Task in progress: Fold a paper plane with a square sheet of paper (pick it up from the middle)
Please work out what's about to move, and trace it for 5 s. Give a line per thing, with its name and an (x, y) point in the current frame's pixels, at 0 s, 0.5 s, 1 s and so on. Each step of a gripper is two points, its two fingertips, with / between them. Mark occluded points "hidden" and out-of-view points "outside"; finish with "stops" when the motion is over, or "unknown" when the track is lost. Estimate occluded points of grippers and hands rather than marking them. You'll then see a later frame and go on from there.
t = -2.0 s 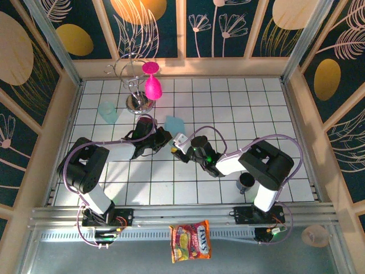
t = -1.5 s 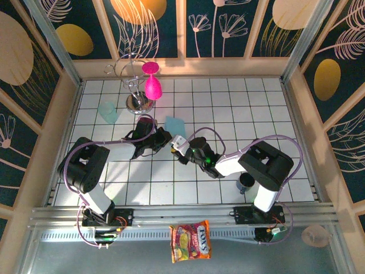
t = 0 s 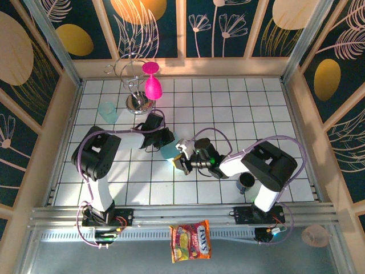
robot's left gripper: (171, 140)/(173, 139) (172, 138)/(173, 137) (172, 138)/(174, 137) (172, 138)/(173, 137) (172, 138)/(173, 137) (172, 138)/(173, 137) (168, 131)/(172, 130) (172, 145)/(174, 144) (172, 149)/(172, 149) (169, 152)/(170, 151) (169, 153)/(169, 152)
robot's right gripper: (172, 161)/(172, 161) (175, 155)/(175, 155) (178, 154)/(178, 154) stops

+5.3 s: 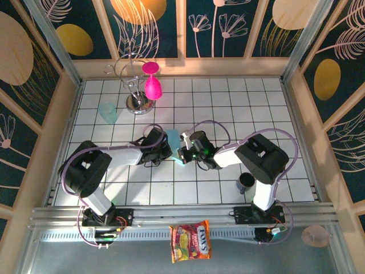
robot's right gripper: (178, 151)/(178, 151) (181, 143)/(188, 142) (179, 148)/(180, 148) (175, 154)/(175, 154) (176, 157)/(177, 157) (178, 158)/(178, 158) (178, 159)/(178, 159) (181, 161)/(181, 161) (184, 164)/(184, 164) (183, 158)/(183, 158) (181, 160)/(181, 160)

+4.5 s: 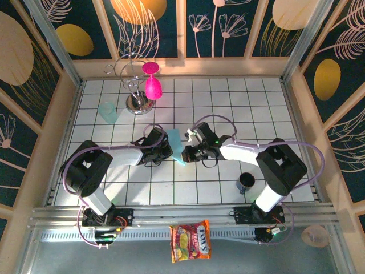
robot's left gripper: (169, 152)/(170, 152) (169, 152)/(170, 152) (175, 145)/(175, 145) (176, 156)/(177, 156) (176, 157)/(177, 157) (175, 156)/(175, 156) (166, 149)/(167, 149) (157, 143)/(157, 143) (172, 146)/(172, 146) stops

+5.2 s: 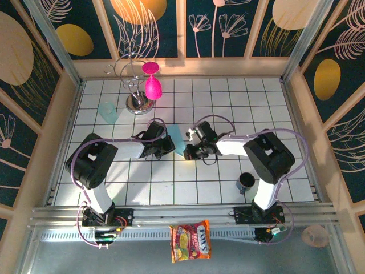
light blue paper sheet: (175, 140) (174, 140) (174, 140) (173, 140) (173, 139) (173, 139) (173, 139) (173, 139) (172, 138) (170, 135) (169, 134)
robot's left gripper: (172, 148)/(172, 148) (172, 146)/(174, 145) (160, 144)/(165, 139) (162, 147)/(168, 142) (164, 147)/(168, 143) (168, 144)/(171, 140) (167, 143)/(170, 141) (168, 142)/(169, 141) (168, 139)/(168, 139) (168, 136)/(168, 136) (168, 136)/(168, 136)
robot's right gripper: (185, 157)/(185, 157) (188, 153)/(188, 153) (179, 143)/(181, 143) (180, 145)/(183, 146) (180, 145)/(182, 145) (180, 145)/(182, 145) (181, 145)/(183, 145) (181, 145)/(183, 145) (178, 141)/(183, 141) (174, 148)/(180, 146) (175, 147)/(180, 145)

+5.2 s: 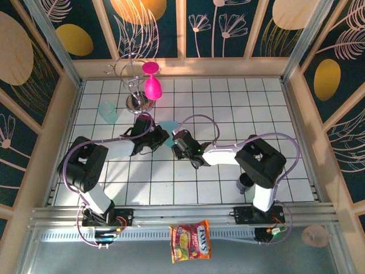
light blue paper sheet: (169, 135) (169, 135) (170, 137) (171, 140) (172, 142) stops
robot's left gripper: (168, 136)/(168, 136) (168, 137)/(168, 136) (159, 139)/(165, 134) (150, 135)/(158, 129) (162, 142)/(169, 137) (167, 144)/(173, 139) (170, 144)/(176, 140) (170, 146)/(175, 142) stops
robot's right gripper: (175, 147)/(181, 145) (176, 148)/(181, 146) (179, 149)/(180, 149) (180, 151)/(180, 151) (180, 149)/(180, 149) (180, 150)/(181, 150) (181, 152)/(181, 152) (181, 153)/(181, 153) (181, 153)/(181, 153) (181, 153)/(181, 153) (186, 147)/(188, 148)

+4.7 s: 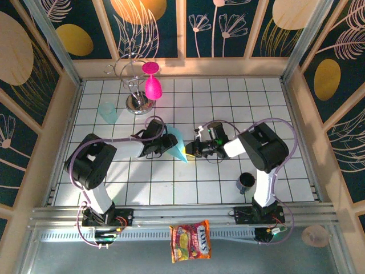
light blue paper sheet: (174, 143) (173, 143) (173, 143) (173, 142) (172, 142) (172, 142) (175, 144) (173, 146) (170, 149) stops
robot's left gripper: (168, 146)/(174, 142) (168, 145)/(174, 141) (168, 145)/(172, 142) (168, 145)/(172, 142) (168, 145)/(172, 142) (158, 138)/(163, 135) (162, 143)/(167, 140) (164, 149)/(167, 147) stops
robot's right gripper: (183, 151)/(183, 152) (185, 147)/(187, 148) (179, 152)/(182, 152) (177, 152)/(182, 150) (179, 151)/(181, 150) (180, 151)/(180, 151) (186, 149)/(186, 149) (183, 153)/(183, 153) (179, 157)/(179, 157) (178, 157)/(178, 157) (178, 155)/(182, 154)

